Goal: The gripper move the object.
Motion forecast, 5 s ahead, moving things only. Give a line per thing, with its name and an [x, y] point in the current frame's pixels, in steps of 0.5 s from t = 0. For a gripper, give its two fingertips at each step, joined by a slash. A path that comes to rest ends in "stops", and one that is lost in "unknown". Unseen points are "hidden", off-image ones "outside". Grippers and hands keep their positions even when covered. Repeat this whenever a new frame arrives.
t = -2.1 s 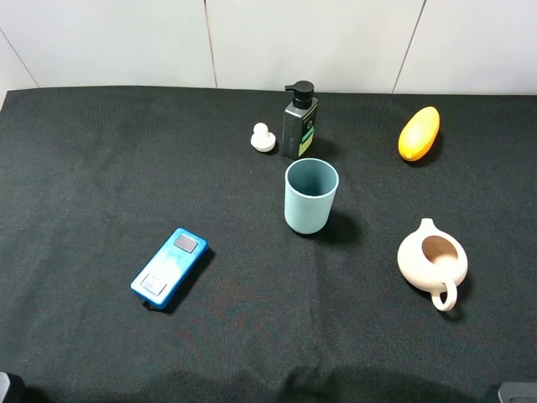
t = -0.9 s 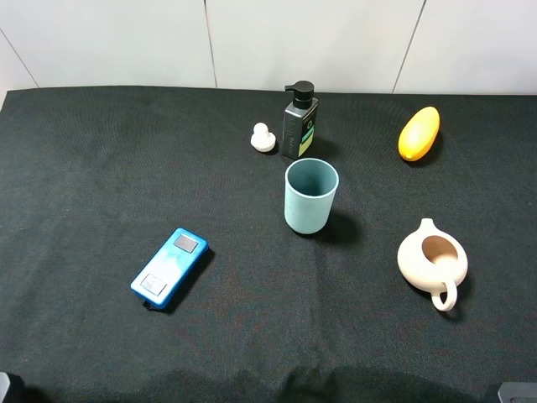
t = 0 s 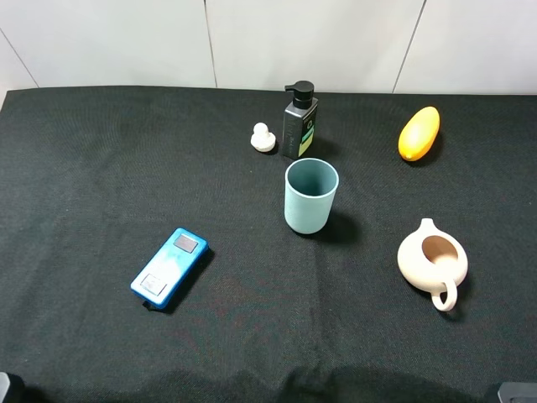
black robot gripper: outside [486, 113]/[514, 84] [404, 118]/[470, 84] [344, 153]/[399, 121] [318, 163]/[371, 134] [311, 177]/[361, 148] [306, 190]/[353, 162] [306, 201]/[349, 176] [309, 205]/[347, 182] [322, 197]/[336, 188] [326, 188]/[331, 186]

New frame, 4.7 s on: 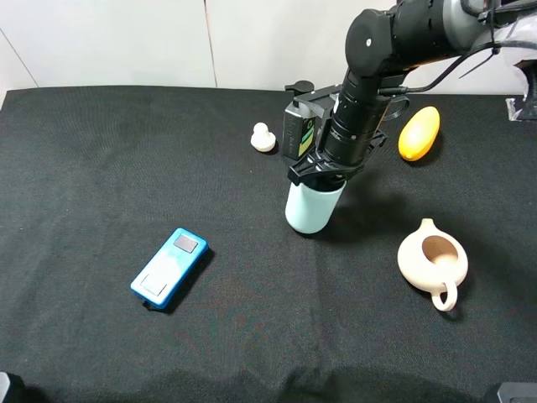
light teal cup: [315, 194] [313, 187] [313, 177] [317, 152] [321, 128] [368, 112] [416, 97] [462, 84] [472, 97] [483, 110] [482, 117]
black robot gripper: [327, 193]/[331, 191] [326, 186]/[330, 183] [325, 176]/[330, 173] [330, 153]/[334, 150] [335, 129]/[339, 127] [381, 115]/[385, 112] [427, 100]/[431, 98] [471, 89]/[475, 86] [480, 102]/[485, 100] [490, 116]/[494, 115] [489, 122]/[493, 122]

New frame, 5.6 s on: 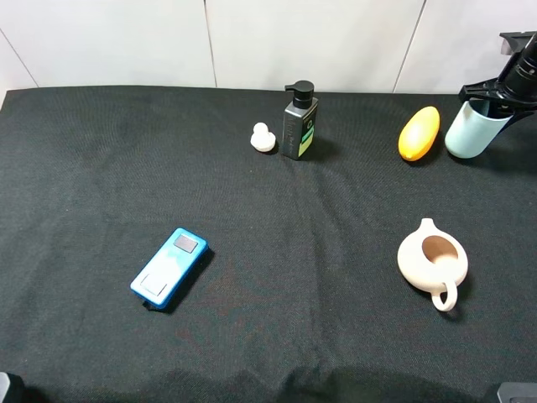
black robot gripper: [484, 128]/[488, 128] [465, 128]/[514, 132] [463, 129]/[518, 135] [471, 122]/[527, 126] [487, 104]/[535, 105] [510, 69]/[535, 72] [530, 37]/[535, 40] outside outside outside outside

